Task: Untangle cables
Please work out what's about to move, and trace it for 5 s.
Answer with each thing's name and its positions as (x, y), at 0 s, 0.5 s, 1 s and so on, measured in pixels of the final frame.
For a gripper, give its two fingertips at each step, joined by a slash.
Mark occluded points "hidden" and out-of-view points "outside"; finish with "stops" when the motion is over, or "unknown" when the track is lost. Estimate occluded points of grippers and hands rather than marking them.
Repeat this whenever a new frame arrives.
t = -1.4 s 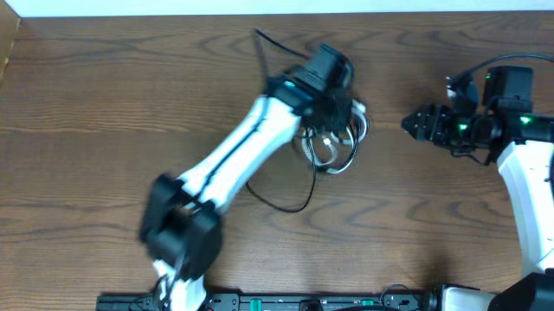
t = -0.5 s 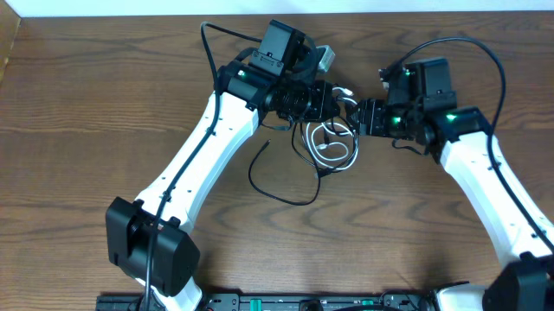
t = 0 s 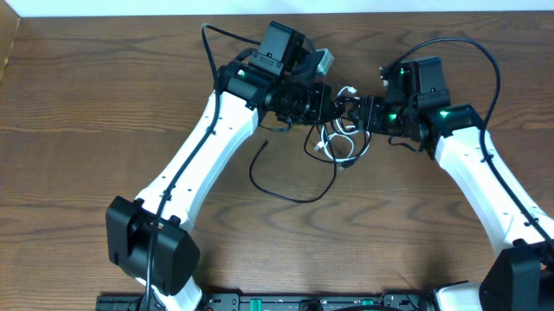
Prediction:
white cable: (345, 136) (332, 141) (320, 146) (314, 145) (319, 135) (295, 138) (271, 143) (272, 143) (273, 143) (273, 143) (275, 132)
black cable with black plugs: (306, 162) (293, 159) (281, 156) (274, 149) (274, 137) (259, 134) (245, 136) (244, 142) (246, 143) (247, 143) (247, 135)
black cable with silver plug: (337, 138) (324, 143) (312, 148) (305, 144) (305, 125) (284, 131) (263, 141) (261, 143) (262, 144) (262, 144) (262, 133)
robot's left gripper: (335, 114)/(336, 114) (314, 111)/(316, 111) (309, 114)/(311, 114) (309, 115)/(310, 115) (286, 108)/(288, 108) (246, 100)/(247, 99) (237, 107)/(252, 104) (251, 111)/(274, 116) (260, 120)/(279, 131) (260, 118)/(277, 128) (262, 123)/(263, 124)
robot's right gripper: (353, 114)/(374, 117) (401, 132)/(405, 133) (343, 112)/(357, 114) (302, 133)/(306, 134) (325, 121)/(325, 121) (424, 96)/(424, 96) (451, 127)/(453, 128) (440, 123)/(463, 134) (437, 131)/(461, 143) (430, 134)/(459, 146) (429, 133)/(457, 144)

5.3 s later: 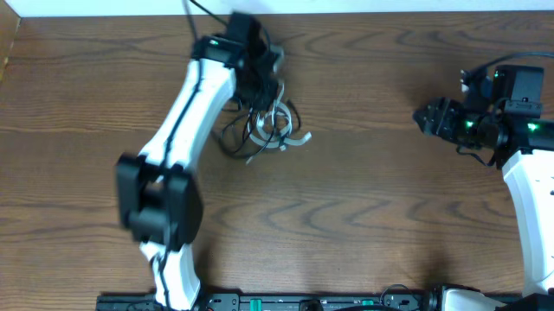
white cable: (276, 125) (305, 113) (308, 108) (304, 104) (300, 100) (288, 97) (276, 105) (234, 109) (276, 133) (297, 124) (302, 122)
black cable with black plugs: (248, 130) (293, 122) (302, 117) (302, 112) (301, 107) (265, 105) (240, 110) (227, 132) (283, 152) (310, 125) (312, 117)
black cable with silver plug: (262, 126) (303, 123) (310, 117) (309, 110) (308, 103) (298, 95) (282, 94) (233, 103) (278, 135) (301, 130) (310, 136)
robot's left gripper: (267, 101)/(268, 101) (298, 79)/(299, 80) (307, 82)/(308, 82) (307, 86)/(308, 86) (255, 69)/(257, 69) (205, 59)/(206, 59) (210, 61)/(211, 61) (226, 63)/(228, 63) (293, 92)/(319, 99) (269, 111)/(297, 121) (273, 112)/(300, 121)
robot's right gripper: (415, 114)/(440, 123) (353, 91)/(374, 88) (310, 107)/(333, 103) (310, 97)/(330, 97) (359, 126)/(380, 131) (404, 139)/(426, 145) (393, 139)/(415, 143) (397, 122)/(416, 127) (383, 100)/(405, 101) (386, 101)/(411, 103) (365, 99)/(393, 100)

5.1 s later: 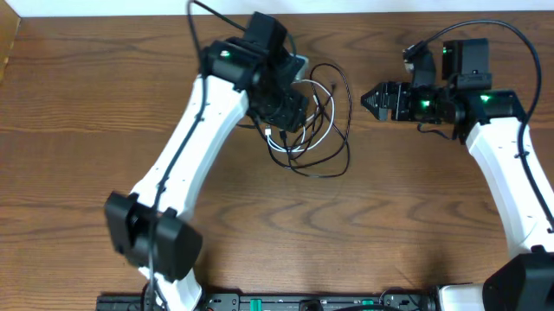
white cable: (302, 123) (306, 130) (306, 130) (305, 130) (305, 127) (307, 130) (299, 148) (299, 146) (311, 129) (329, 118) (332, 139)
black cable with silver plug: (312, 138) (315, 149) (313, 148) (312, 134) (311, 102) (307, 86) (299, 86) (299, 86) (314, 78) (339, 71) (354, 86)
robot's left gripper: (279, 115)/(305, 124) (301, 127)/(319, 135) (308, 134)/(318, 138) (322, 116)/(323, 116) (314, 40)/(316, 41) outside outside outside outside (230, 23)/(233, 23) (254, 64)/(258, 65)
robot's right gripper: (365, 99)/(393, 101) (384, 102)/(414, 109) (383, 103)/(416, 110) (378, 108)/(412, 113) (373, 108)/(406, 112) (348, 113)/(371, 103) (304, 120)/(319, 96) (282, 115)/(286, 104) (308, 53)/(308, 53) (362, 28)/(362, 28) (381, 71)/(381, 71)

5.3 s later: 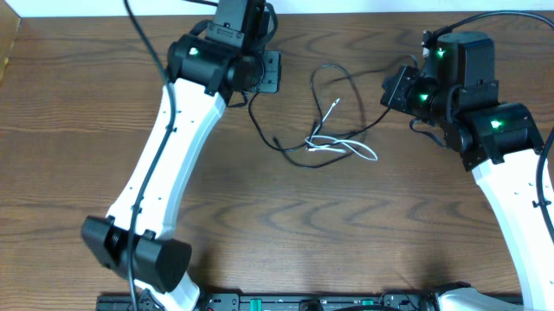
white cable: (336, 141) (346, 138) (350, 135) (347, 131) (346, 132) (331, 131) (302, 125) (259, 102) (236, 80) (242, 82) (250, 86)
black cable with black plugs: (309, 122) (320, 124) (326, 126) (326, 126) (326, 126) (324, 126) (322, 126) (320, 126) (319, 129) (321, 138) (319, 150)
black cable with silver plug: (364, 104) (368, 102) (375, 105) (379, 103) (381, 103) (373, 106) (364, 106) (370, 106) (396, 92) (400, 78) (404, 108)
robot's left gripper: (258, 74)/(277, 75) (287, 98)/(304, 103) (315, 121)/(329, 130) (329, 109)/(346, 119) (352, 112)/(373, 115) (350, 107)/(351, 107) (274, 71)/(276, 71) (190, 58)/(191, 58) (145, 56)/(146, 56) (152, 61)/(154, 60) (163, 57)/(165, 57)
robot's right gripper: (387, 83)/(387, 83) (389, 73)/(389, 73) (401, 59)/(401, 59) (416, 59)/(416, 59) (416, 59)/(416, 59) (417, 65)/(417, 65) (428, 78)/(428, 78) (431, 81)/(431, 81) (449, 21)/(449, 21) (432, 13)/(432, 13) (476, 50)/(476, 50)

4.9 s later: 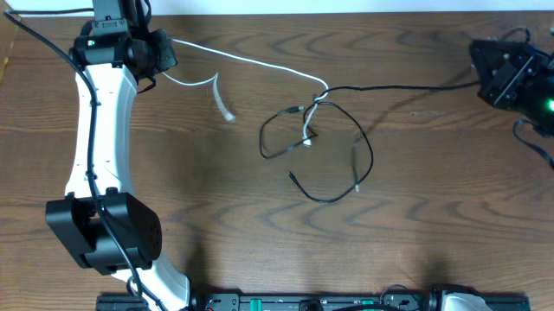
white cable: (245, 84) (278, 104) (335, 147) (336, 138) (335, 132) (325, 130) (317, 132) stops
black cable with silver plug: (398, 105) (413, 115) (383, 104) (383, 82) (384, 73) (383, 60) (395, 54) (457, 55) (519, 67) (536, 78) (536, 82)
robot's left gripper: (160, 58)/(161, 57) (199, 78)/(229, 79) (260, 106)/(287, 121) (307, 106)/(329, 126) (334, 76)/(360, 92) (355, 79)/(372, 92) (300, 81)/(320, 87) (275, 89)/(296, 92) (264, 81)/(289, 85) (259, 80)/(288, 85) (258, 81)/(288, 86)
robot's right gripper: (475, 47)/(475, 47) (434, 54)/(434, 54) (395, 40)/(395, 40) (410, 6)/(410, 6) outside outside outside outside outside outside (525, 51)/(552, 83)

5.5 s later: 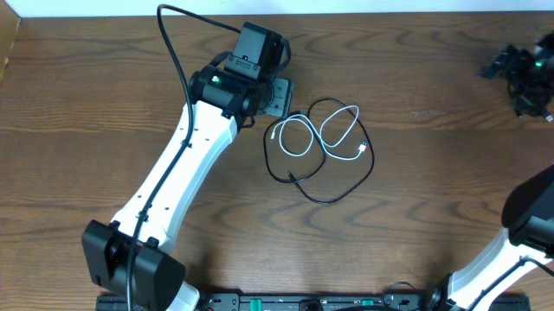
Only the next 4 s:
white cable: (318, 133) (318, 133) (317, 133) (315, 134) (315, 134) (314, 135) (313, 136) (309, 124) (439, 44)
robot's left gripper: (255, 90)/(285, 96) (230, 100)/(259, 100) (223, 102)/(252, 102) stops
robot's right gripper: (479, 74)/(510, 101) (374, 80)/(398, 88) (337, 117)/(350, 121) (307, 116)/(323, 117) (266, 137)/(286, 134) (266, 144)/(284, 139) (283, 146)/(283, 146) (302, 112)/(302, 112) outside

